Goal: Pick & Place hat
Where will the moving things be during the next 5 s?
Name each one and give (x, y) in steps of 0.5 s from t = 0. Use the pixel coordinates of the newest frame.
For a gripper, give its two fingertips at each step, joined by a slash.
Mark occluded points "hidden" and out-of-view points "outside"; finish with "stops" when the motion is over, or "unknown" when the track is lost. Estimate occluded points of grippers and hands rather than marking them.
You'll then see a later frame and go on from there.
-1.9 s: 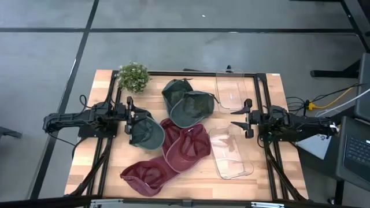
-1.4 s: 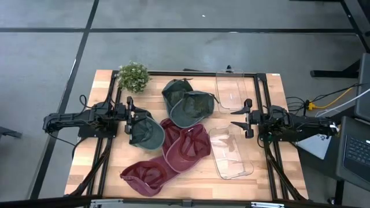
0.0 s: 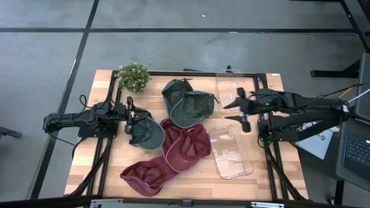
dark green baseball cap: (193, 109) (193, 109) (193, 109) (193, 109) (193, 109) (193, 109) (193, 109) (192, 109) (192, 109) (194, 104) (187, 96)
robot's right gripper: (223, 118)/(222, 110) (201, 132)/(198, 123) (196, 144)/(194, 135) (189, 124)/(190, 117) (188, 107)/(189, 101) (199, 107)/(198, 99) (205, 117)/(203, 110) (207, 121)/(205, 114) (206, 120)/(206, 119) (201, 111)/(201, 111) (189, 94)/(189, 93)

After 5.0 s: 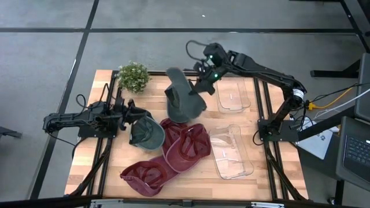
dark green baseball cap: (187, 96) (180, 82) (176, 79) (175, 79) (178, 80) (177, 79) (175, 73) (169, 69) (147, 80) (162, 97) (164, 105)
robot's left gripper: (146, 111)/(145, 115) (142, 102)/(141, 107) (157, 93)/(157, 100) (164, 88)/(165, 95) (170, 88)/(172, 98) (168, 85)/(169, 97) (167, 77)/(170, 85) (159, 71)/(159, 72) (143, 65)/(143, 66) (152, 83)/(152, 84) (164, 88)/(164, 89)
robot's right gripper: (189, 94)/(189, 93) (179, 77)/(179, 77) (178, 73)/(178, 73) (177, 74)/(177, 74) (177, 75)/(177, 74) (177, 74)/(177, 74) (176, 72)/(176, 71) (176, 69)/(176, 69) (180, 73)/(181, 72) (180, 83)/(180, 77) (173, 97)/(172, 84)

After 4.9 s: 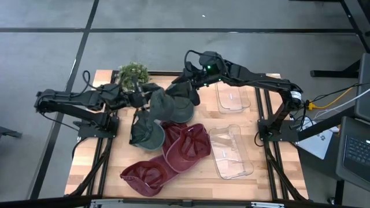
dark green baseball cap: (162, 105) (171, 105) (172, 103) (171, 99) (173, 96) (192, 93) (210, 90) (225, 87) (226, 86) (227, 88) (229, 90)
robot's left gripper: (161, 88)/(161, 89) (168, 86)/(168, 87) (169, 83)/(170, 84) (164, 79)/(165, 81) (158, 78)/(162, 85) (152, 75)/(156, 82) stops
robot's right gripper: (173, 95)/(172, 83) (172, 101)/(171, 87) (169, 102)/(168, 91) (169, 94)/(169, 93) (175, 89)/(175, 89) (206, 80)/(206, 79) (222, 81)/(222, 80) (223, 83)/(223, 83) (225, 82)/(225, 82) (226, 85)/(226, 85) (231, 85)/(231, 84)

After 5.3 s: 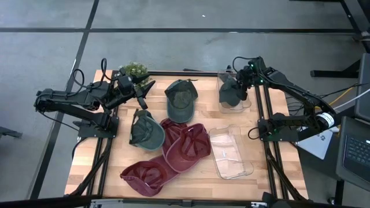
dark green baseball cap: (181, 101) (181, 101) (181, 101) (181, 101) (181, 101) (181, 101) (181, 100) (178, 98) (169, 96) (159, 93) (160, 90)
robot's left gripper: (151, 74)/(155, 81) (153, 77)/(157, 84) (154, 78)/(158, 85) (158, 81)/(161, 86) (169, 83)/(172, 88) (172, 84)/(174, 90) (169, 83)/(171, 88) (173, 81)/(173, 81) (166, 68)/(166, 68) (152, 71)/(152, 71) (151, 66)/(151, 66)
robot's right gripper: (232, 87)/(233, 84) (231, 81)/(236, 73) (215, 77)/(220, 68) (195, 89)/(201, 80) (194, 97)/(199, 87) (194, 96)/(200, 87) (195, 98)/(200, 88) (195, 98)/(201, 89) (185, 94)/(189, 85) (183, 88)/(184, 77) (184, 90)/(183, 77)

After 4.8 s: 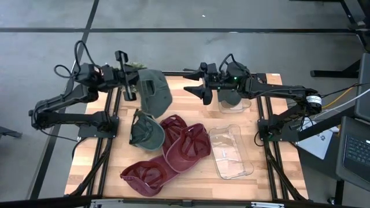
dark green baseball cap: (154, 92) (168, 88) (177, 90) (175, 81) (173, 82) (171, 86) (169, 90) (174, 92) (181, 77) (185, 64) (183, 63)
robot's left gripper: (147, 69)/(147, 69) (159, 66)/(159, 66) (169, 64)/(169, 64) (167, 59)/(167, 59) (165, 66)/(165, 66) (163, 68)/(163, 68) (164, 71)/(164, 71) (166, 73)/(166, 75) (163, 75)/(165, 84) (174, 79)/(178, 88) (186, 77)/(189, 85)
robot's right gripper: (184, 88)/(183, 76) (183, 94)/(183, 79) (183, 94)/(183, 77) (184, 93)/(184, 76) (184, 83)/(187, 68) (185, 91)/(185, 76) (182, 91)/(182, 82) (182, 86)/(182, 85) (190, 70)/(190, 70) (192, 61)/(192, 61) (187, 62)/(187, 62)

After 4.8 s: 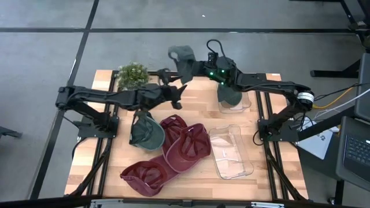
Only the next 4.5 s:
dark green baseball cap: (184, 62) (180, 64) (180, 64) (179, 68) (170, 92) (170, 93) (170, 94) (172, 94) (171, 104) (169, 113)
robot's left gripper: (183, 76)/(187, 85) (183, 75)/(186, 82) (181, 71)/(184, 76) (180, 80)/(180, 80) (169, 80)/(169, 80) (164, 80)/(164, 80) (166, 82)/(166, 82) (169, 89)/(169, 89) (171, 98)/(171, 98) (167, 106)/(167, 106)
robot's right gripper: (189, 61)/(189, 61) (186, 62)/(186, 62) (184, 65)/(184, 65) (184, 66)/(185, 65) (186, 75)/(187, 69) (189, 92)/(186, 85) (196, 88)/(198, 80) (193, 90)/(196, 83) (182, 97)/(184, 91) (181, 97)/(180, 88)

